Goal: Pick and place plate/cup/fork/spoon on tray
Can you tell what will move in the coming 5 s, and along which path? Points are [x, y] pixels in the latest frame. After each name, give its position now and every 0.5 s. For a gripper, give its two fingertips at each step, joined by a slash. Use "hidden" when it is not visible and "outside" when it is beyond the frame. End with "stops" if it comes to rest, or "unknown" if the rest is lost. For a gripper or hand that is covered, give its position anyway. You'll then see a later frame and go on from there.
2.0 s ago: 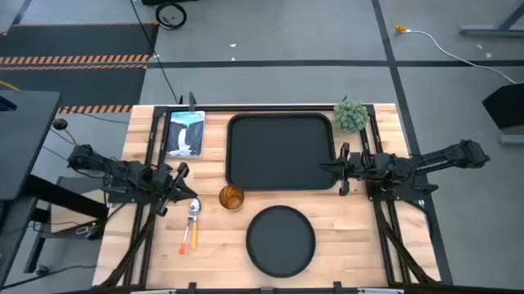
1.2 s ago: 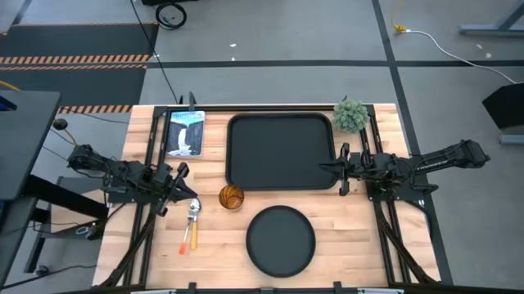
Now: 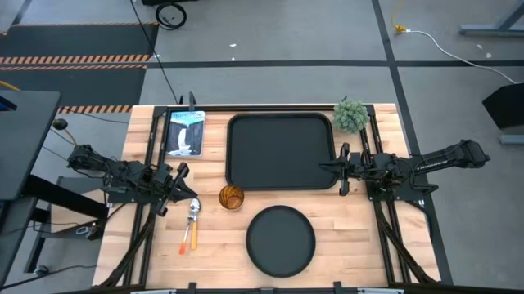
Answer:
left gripper: [196, 196]/[197, 194] [196, 196]/[197, 194] [193, 191]/[193, 189] [202, 188]/[202, 186] [207, 189]/[207, 186] [212, 191]/[213, 184] [219, 188]/[217, 180] [228, 187]/[225, 179] [229, 192]/[227, 181] [227, 194]/[224, 185] [226, 196]/[223, 189]

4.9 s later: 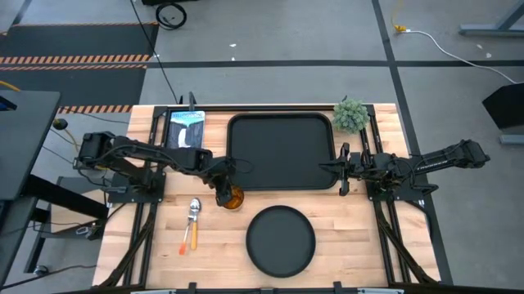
amber glass cup: [232, 198] [230, 198] [250, 177] [269, 156] [283, 136] [284, 126] [281, 129] [282, 134] [282, 134] [282, 134] [287, 133]
left gripper: [226, 196]/[223, 188] [225, 195]/[223, 192] [245, 175]/[243, 172] [264, 154]/[262, 151] [278, 135]/[276, 132] [279, 126]/[276, 122] [277, 128]/[274, 125] [278, 131]/[274, 127] [277, 126]/[271, 121] [275, 132]/[269, 127] [280, 133]/[276, 127]

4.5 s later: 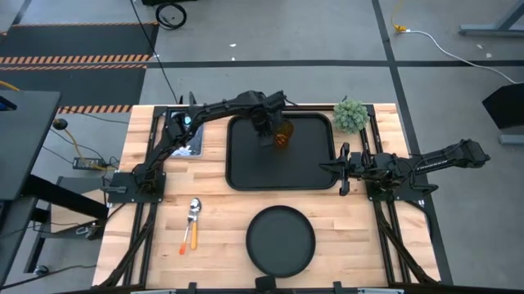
amber glass cup: [282, 134] [287, 133] [292, 133] [295, 134] [297, 131] [301, 128] [303, 127] [303, 126] [304, 126] [307, 125] [308, 124]
left gripper: [275, 132]/[269, 127] [280, 133]/[276, 127] [286, 133]/[282, 128] [290, 134]/[286, 130] [292, 131]/[289, 127] [298, 131]/[294, 124] [300, 130]/[295, 123] [301, 130]/[296, 122] [301, 130]/[296, 121] stops

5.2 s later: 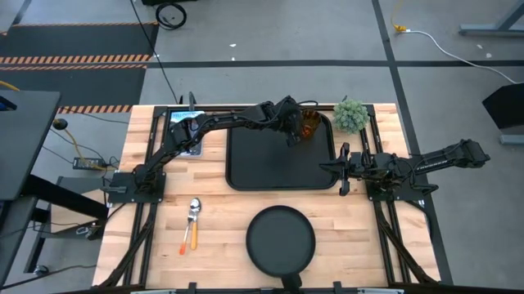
left gripper: [305, 128]/[300, 119] [306, 127]/[301, 119] [306, 126]/[302, 118] [304, 127]/[300, 118] [287, 153]/[286, 142] [271, 193]/[273, 182] [258, 214]/[262, 204] [256, 223]/[255, 214] [258, 228]/[250, 221] [258, 231]/[250, 225] [257, 230]/[252, 226]

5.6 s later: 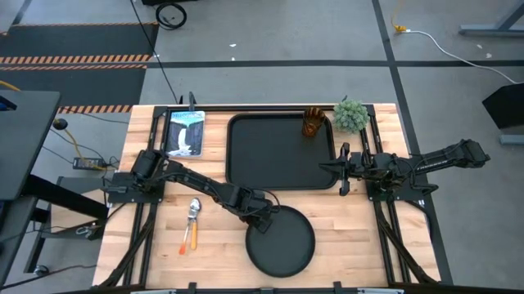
round black plate: [280, 241] [290, 235] [289, 213] [286, 191] [282, 170] [282, 157] [286, 154] [289, 153] [291, 153] [292, 153] [300, 157]
left gripper: [255, 226]/[253, 224] [265, 217]/[262, 215] [266, 195]/[263, 192] [264, 174]/[262, 172] [261, 155]/[258, 153] [261, 143]/[259, 141] [265, 141]/[263, 139] [268, 141]/[265, 138] [269, 141]/[267, 138] [271, 144]/[266, 140] [277, 152]/[272, 146]

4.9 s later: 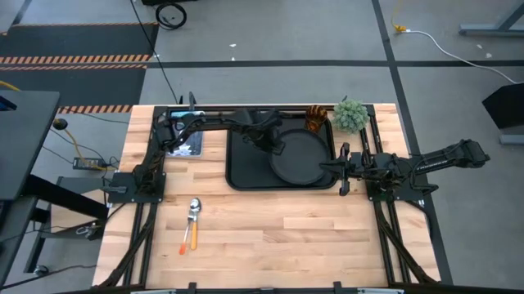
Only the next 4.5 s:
left gripper: [278, 151]/[273, 145] [272, 155]/[265, 149] [243, 191]/[238, 183] [226, 220]/[221, 212] [212, 230]/[204, 226] [204, 229]/[194, 225] [197, 228]/[186, 225] [193, 226]/[188, 224] [193, 223]/[188, 221] [190, 221]/[186, 220]

